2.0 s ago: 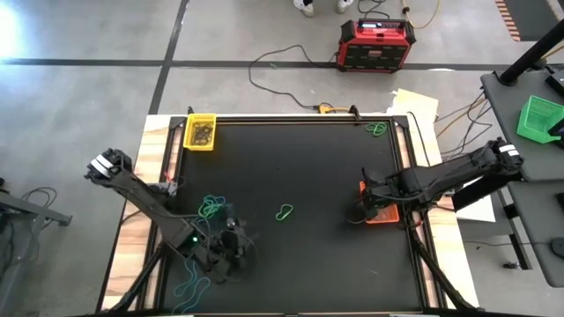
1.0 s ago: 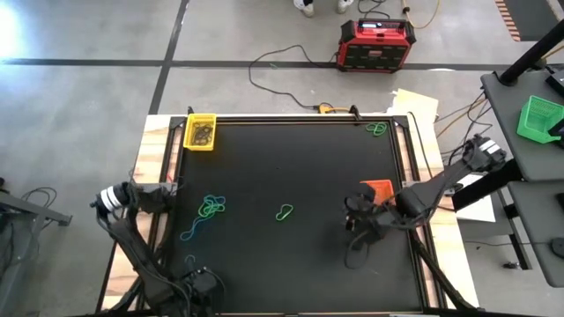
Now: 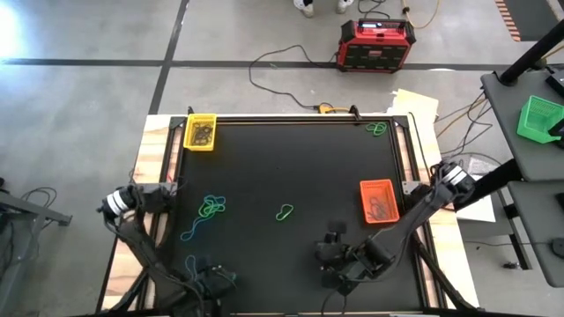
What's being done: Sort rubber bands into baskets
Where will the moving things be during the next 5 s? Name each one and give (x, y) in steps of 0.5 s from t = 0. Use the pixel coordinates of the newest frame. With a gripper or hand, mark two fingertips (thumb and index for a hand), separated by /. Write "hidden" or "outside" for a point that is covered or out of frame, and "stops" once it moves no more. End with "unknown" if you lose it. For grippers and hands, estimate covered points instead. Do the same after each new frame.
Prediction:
blue rubber band: (225, 276) (287, 261) (316, 254) (320, 259) (316, 254) (316, 254) (323, 247) (353, 222) (378, 207) stops
green plastic basket: (541, 120) (541, 120) (541, 120) (541, 120) (541, 120) (541, 120) (541, 120) (502, 112) (358, 109) (309, 129) (305, 129)
left gripper: (219, 274)/(221, 276) (282, 261)/(283, 264) (312, 253)/(312, 256) (313, 256)/(314, 261) (289, 255)/(293, 268) (278, 254)/(285, 266) (270, 252)/(279, 264) (268, 251)/(277, 262) (266, 251)/(276, 262) (251, 251)/(262, 262) (229, 251)/(241, 260)
right gripper: (314, 256)/(316, 243) (315, 264)/(317, 250) (330, 263)/(332, 249) (326, 264)/(328, 253) (322, 262)/(323, 258) (321, 262)/(322, 259) (328, 253)/(329, 250) (357, 221)/(358, 218) (381, 197)/(381, 193) (376, 202)/(378, 192) (366, 211)/(370, 195)
hand on the right: outside outside (18, 177)/(22, 183) (51, 59)/(60, 53) outside outside (476, 78)/(492, 78) (486, 98)/(502, 100) (362, 84)/(367, 87) (279, 54)/(275, 62) (199, 6)/(200, 13)
hand on the left: outside outside outside (11, 186)/(7, 199) outside outside outside outside outside outside (230, 3)/(235, 6)

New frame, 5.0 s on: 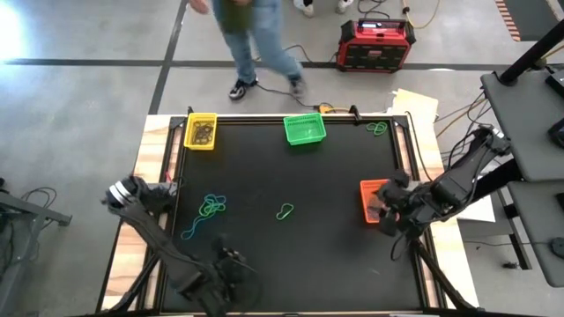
blue rubber band: hidden hidden (189, 276) hidden (191, 265) hidden (281, 254) (310, 244) (313, 244) (310, 246) (308, 247)
left gripper: (231, 251)/(243, 261) (196, 248)/(211, 254) (186, 266)/(195, 270) (190, 267)/(193, 269) (200, 266)/(203, 268) (231, 264)/(233, 266) (276, 254)/(277, 256) (307, 242)/(308, 245) (300, 244)/(303, 250) (272, 250)/(280, 260) (258, 252)/(268, 263)
right gripper: (368, 209)/(372, 193) (340, 242)/(340, 226) (321, 255)/(323, 240) (311, 269)/(310, 254) (312, 273)/(308, 257) (317, 274)/(314, 258) (331, 273)/(331, 257) (336, 271)/(338, 255) (324, 267)/(325, 252) (316, 260)/(317, 250) (312, 255)/(312, 250)
hand on the right: (204, 6)/(204, 13) (138, 9)/(135, 12) (47, 42)/(41, 48) (9, 94)/(4, 102) outside outside outside outside outside outside outside
hand on the left: (236, 2)/(241, 4) (146, 18)/(153, 29) (64, 64)/(70, 74) (24, 157)/(27, 167) (4, 214)/(2, 227) outside outside outside outside outside outside

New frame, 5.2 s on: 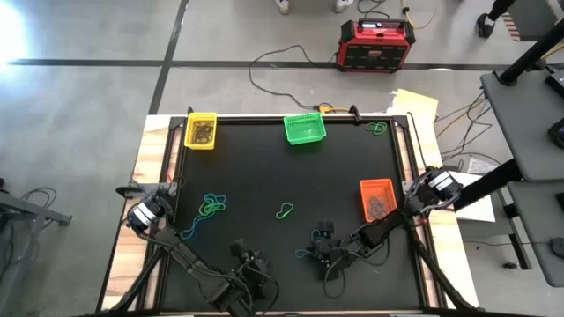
blue rubber band: (308, 247) (318, 231) (336, 215) (357, 200) (373, 205) hidden hidden hidden hidden hidden hidden
left gripper: (257, 251)/(268, 262) (257, 251)/(268, 262) (257, 251)/(268, 262) (257, 251)/(268, 262) (257, 251)/(268, 262) (253, 249)/(265, 260) (237, 241)/(250, 251) (210, 225)/(224, 233) (198, 220)/(211, 226) (196, 221)/(208, 227) (193, 222)/(204, 228)
right gripper: (312, 254)/(312, 251) (320, 237)/(320, 234) (342, 217)/(342, 214) (363, 199)/(363, 197) (379, 197)/(379, 189) (372, 206)/(373, 195) (365, 210)/(367, 198) (364, 205)/(365, 194) stops

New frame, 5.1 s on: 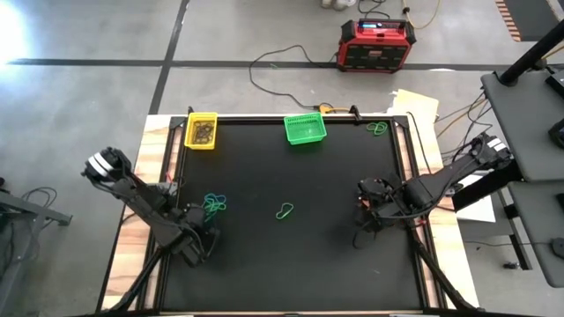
blue rubber band: hidden hidden hidden (207, 224) (208, 224) (211, 223) (239, 235) (286, 245) (305, 252) (294, 254) (292, 251)
left gripper: (193, 222)/(204, 228) (196, 228)/(200, 231) (196, 229)/(199, 231) (202, 232)/(205, 234) (205, 232)/(208, 234) (209, 231)/(212, 233) (231, 239)/(233, 241) (275, 248)/(276, 250) (293, 252)/(295, 256) (267, 251)/(274, 261) (256, 250)/(265, 262)
right gripper: (361, 205)/(362, 195) (361, 205)/(362, 195) (360, 205)/(361, 195) (360, 205)/(361, 195) (360, 205)/(361, 195) (360, 205)/(361, 195) (354, 210)/(355, 199) (330, 232)/(330, 216) (316, 251)/(317, 238) (303, 253)/(303, 247) (299, 251)/(299, 248)

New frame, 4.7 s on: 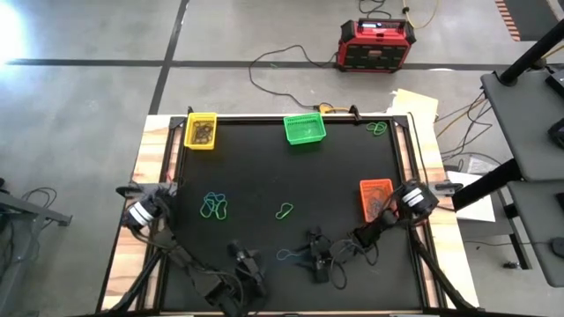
blue rubber band: (289, 254) (294, 248) (300, 242) (305, 236) hidden (375, 195) hidden hidden hidden hidden hidden
right gripper: (297, 254)/(297, 251) (301, 249)/(301, 246) (305, 244)/(305, 241) (309, 239)/(309, 236) (353, 203)/(354, 200) (375, 194)/(376, 191) (371, 198)/(372, 195) (369, 198)/(369, 194) (366, 196)/(367, 192) stops

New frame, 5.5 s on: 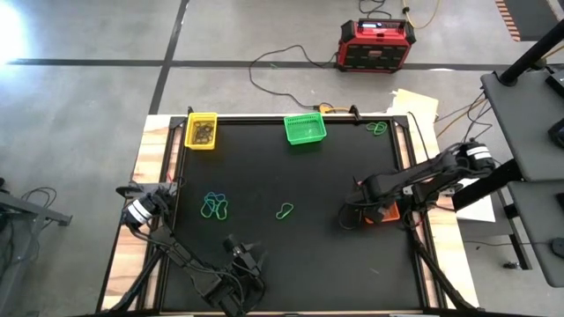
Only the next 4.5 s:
blue rubber band: (214, 198) (214, 198) (214, 198) (214, 198) hidden hidden hidden hidden hidden (280, 169)
green rubber band: (208, 209) (208, 209) (208, 209) (208, 209) hidden (208, 209) (208, 209) (209, 209) (221, 191) (235, 194)
left gripper: (258, 243)/(269, 254) (258, 243)/(269, 254) (255, 242)/(266, 253) (240, 229)/(251, 240) (227, 197)/(231, 211) (217, 193)/(217, 205) (217, 196)/(217, 202) (217, 196)/(217, 199) (235, 178)/(235, 181) (267, 171)/(267, 174)
right gripper: (362, 196)/(362, 190) (352, 195)/(352, 185) (357, 197)/(357, 186) (358, 199)/(358, 188) (346, 198)/(347, 184) (355, 214)/(358, 200) (360, 226)/(362, 212) (360, 229)/(363, 215) (359, 229)/(361, 215) (354, 231)/(356, 217)

